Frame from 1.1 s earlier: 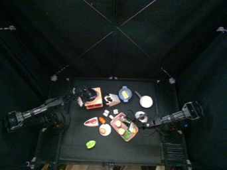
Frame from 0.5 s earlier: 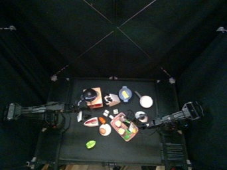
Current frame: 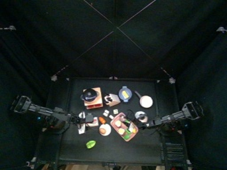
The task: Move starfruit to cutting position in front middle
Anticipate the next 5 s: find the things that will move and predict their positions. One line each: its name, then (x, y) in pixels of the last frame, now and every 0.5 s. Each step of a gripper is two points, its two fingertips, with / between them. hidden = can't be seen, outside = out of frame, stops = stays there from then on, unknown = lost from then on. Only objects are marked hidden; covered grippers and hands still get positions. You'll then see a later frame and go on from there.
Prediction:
green starfruit: (91, 144) (91, 144) (91, 144) (91, 144) (91, 144) (91, 144) (91, 144) (92, 143) (94, 142) (100, 139) (108, 137)
robot's left gripper: (92, 122)/(91, 131) (88, 131)/(89, 140) (89, 138)/(90, 146) (89, 140)/(91, 149) (89, 141)/(91, 150) (89, 142)/(91, 150) (89, 142)/(91, 149) (89, 142)/(91, 149) (91, 140)/(93, 148) (97, 136)/(101, 142) (106, 136)/(111, 140)
robot's right gripper: (122, 123)/(125, 117) (122, 123)/(125, 117) (122, 123)/(125, 117) (122, 123)/(125, 117) (122, 123)/(125, 117) (122, 123)/(125, 117) (122, 123)/(125, 117) (122, 123)/(125, 117) (122, 123)/(125, 117) (123, 123)/(126, 117) (127, 122)/(130, 117)

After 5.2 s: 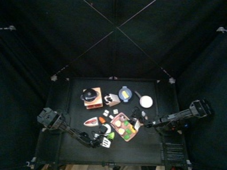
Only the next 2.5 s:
green starfruit: (110, 137) (111, 137) (112, 138) (112, 140) (113, 142) (113, 142)
robot's left gripper: (109, 138)/(114, 141) (110, 139)/(115, 141) (109, 142)/(115, 144) (109, 144)/(116, 145) stops

